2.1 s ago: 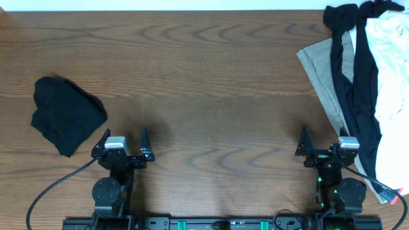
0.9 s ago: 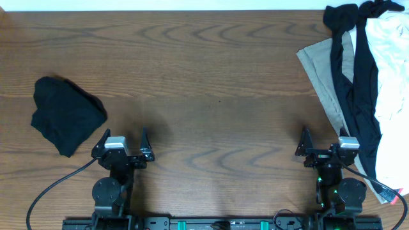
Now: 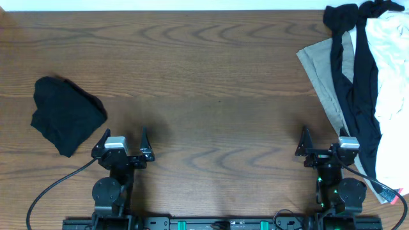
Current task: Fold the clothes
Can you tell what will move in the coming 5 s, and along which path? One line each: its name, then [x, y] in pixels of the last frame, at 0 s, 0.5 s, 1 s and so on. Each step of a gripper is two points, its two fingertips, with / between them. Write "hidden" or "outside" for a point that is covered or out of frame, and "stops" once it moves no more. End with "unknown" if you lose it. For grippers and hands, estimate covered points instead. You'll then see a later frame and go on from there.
robot's left gripper: [110, 130]/[144, 129] [110, 130]/[144, 129] [110, 130]/[144, 129] [113, 130]/[146, 129] [119, 129]/[151, 129] [113, 133]/[148, 131] [117, 135]/[145, 131] [116, 124]/[143, 118] stops
robot's right gripper: [305, 127]/[339, 129] [305, 127]/[339, 129] [305, 127]/[339, 129] [303, 127]/[337, 128] [306, 131]/[341, 133] [305, 123]/[339, 127] [319, 117]/[352, 129] [387, 132]/[408, 164] [387, 155]/[401, 180] [383, 155]/[393, 172] [379, 160]/[379, 160]

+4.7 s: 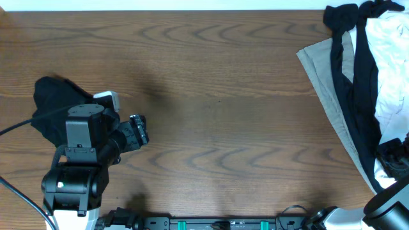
white printed T-shirt: [392, 105] [392, 102] [360, 100] [328, 97] [288, 100] [279, 102] [279, 102] [280, 103] [230, 105] [211, 105] [208, 105]
robot's left gripper: [118, 124]/[144, 118] [118, 124]/[144, 118] [118, 124]/[144, 118] [118, 126]/[145, 120] [118, 126]/[145, 120] [126, 118]/[152, 112] [167, 108]/[188, 107] [187, 123]/[197, 122] [140, 108]/[141, 108] [143, 135]/[171, 126] [162, 152]/[186, 139]
robot's right gripper: [382, 161]/[388, 170] [382, 142]/[382, 142] [328, 97]/[328, 97] [252, 110]/[252, 110] [186, 106]/[197, 99] [233, 97]/[262, 89] [282, 114]/[316, 113] stops

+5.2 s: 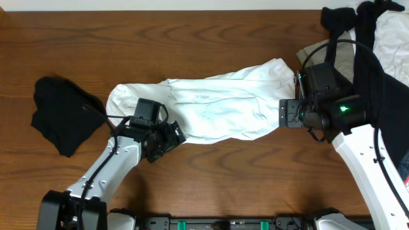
white printed T-shirt: [208, 105] [208, 105] [207, 106] [203, 118] [201, 121] stops
robot's left gripper: [164, 149]/[184, 136] [161, 149]/[180, 137] [180, 144]/[180, 144] [162, 144]/[162, 143] [136, 156]/[136, 156] stops
robot's right gripper: [283, 112]/[313, 113] [283, 112]/[313, 113] [283, 113]/[313, 113] [280, 111]/[310, 112] [271, 117]/[298, 117] [277, 105]/[300, 107] [271, 105]/[288, 105] [275, 102]/[289, 103] [273, 100]/[288, 100] [271, 105]/[285, 105] [273, 105]/[283, 105]

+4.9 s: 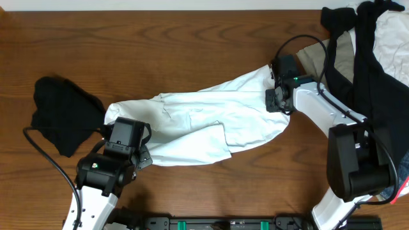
white printed T-shirt: [200, 121] [200, 121] [201, 121] [197, 125] [196, 125] [196, 125] [196, 125] [196, 125] [196, 125] [197, 124] [214, 122]
robot's left gripper: [133, 155]/[134, 154] [133, 155]/[134, 154] [133, 155]/[134, 154] [127, 157]/[140, 151] [143, 168]/[160, 159] [154, 186]/[169, 174] [154, 181]/[167, 167] [156, 181]/[168, 167] [164, 172]/[165, 171] [163, 162]/[164, 162] [142, 115]/[143, 115]
robot's right gripper: [273, 104]/[284, 104] [278, 106]/[278, 106] [288, 106]/[288, 106] [300, 105]/[300, 105] [300, 106]/[300, 106] [300, 105]/[300, 105] [300, 105]/[300, 105] [300, 105]/[300, 105] [300, 105]/[300, 105] [302, 105]/[302, 105] [346, 98]/[346, 98]

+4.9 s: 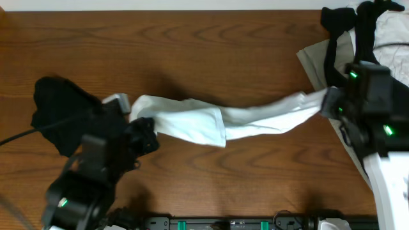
white printed T-shirt: [219, 119] [196, 135] [196, 131] [198, 136] [195, 135] [205, 124] [222, 73] [235, 40] [238, 71] [234, 91] [233, 96]
robot's left gripper: [150, 118]/[151, 118] [109, 110]/[109, 110] [89, 116]/[89, 116] [70, 122]/[71, 122] [66, 122]/[67, 122] [98, 88]/[99, 87] [132, 19]/[132, 18] [119, 24]/[120, 23] [159, 127]/[159, 126] [160, 162]/[160, 161] [157, 158]/[162, 157]
robot's right gripper: [338, 96]/[338, 96] [365, 103]/[365, 103] [374, 104]/[374, 104] [400, 94]/[400, 94] [400, 97]/[400, 97] [385, 85]/[385, 85] [348, 21]/[348, 21] [380, 27]/[380, 27] [341, 110]/[341, 110] [336, 138]/[336, 138] [340, 139]/[340, 139]

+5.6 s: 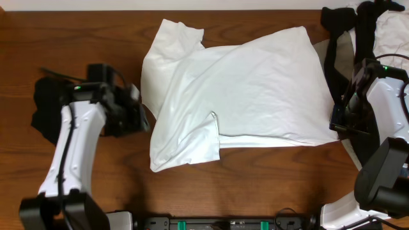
white printed T-shirt: [233, 96] [233, 96] [233, 96] [233, 96] [231, 95] [230, 95] [229, 95] [230, 95] [229, 96] [223, 97] [219, 98]
robot's left gripper: [134, 124]/[145, 121] [136, 110]/[149, 105] [139, 108]/[152, 103] [146, 105]/[147, 105] [135, 81]/[135, 81] [120, 92]/[132, 87] [126, 128]/[139, 121] [142, 129]/[150, 123] [141, 135]/[141, 135] [117, 134]/[117, 133] [113, 137]/[120, 133]

